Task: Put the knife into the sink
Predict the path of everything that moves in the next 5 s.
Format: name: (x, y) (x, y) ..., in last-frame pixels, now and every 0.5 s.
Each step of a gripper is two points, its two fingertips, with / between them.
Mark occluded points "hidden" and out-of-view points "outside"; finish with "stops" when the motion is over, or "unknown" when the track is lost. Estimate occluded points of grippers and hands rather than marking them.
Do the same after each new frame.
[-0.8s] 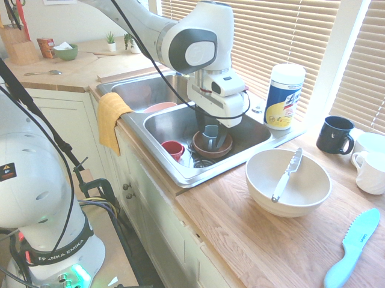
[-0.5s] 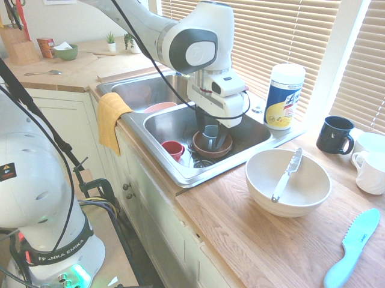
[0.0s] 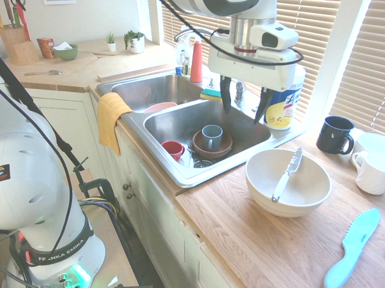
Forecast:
white-handled serrated knife: (287, 175) (287, 175) (287, 175) (287, 175) (287, 175) (288, 174) (291, 170) (281, 163) (256, 151) (230, 138) hidden
robot gripper: (227, 113)/(255, 124) (248, 139)/(280, 152) (269, 164)/(304, 181) (270, 175)/(303, 192) (272, 180)/(299, 194) (278, 182)/(294, 191) (280, 179)/(291, 186) (270, 172)/(278, 177) (245, 160)/(251, 165) (221, 148)/(224, 153) (208, 157)/(211, 161)

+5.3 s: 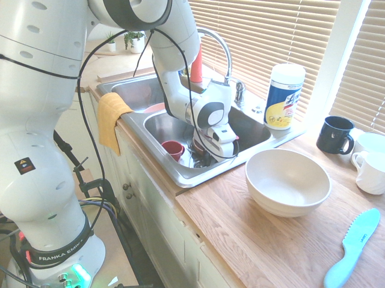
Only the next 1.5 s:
robot gripper: (203, 169)/(206, 173) (199, 169)/(205, 177) (200, 156)/(211, 170) (206, 140)/(216, 152)

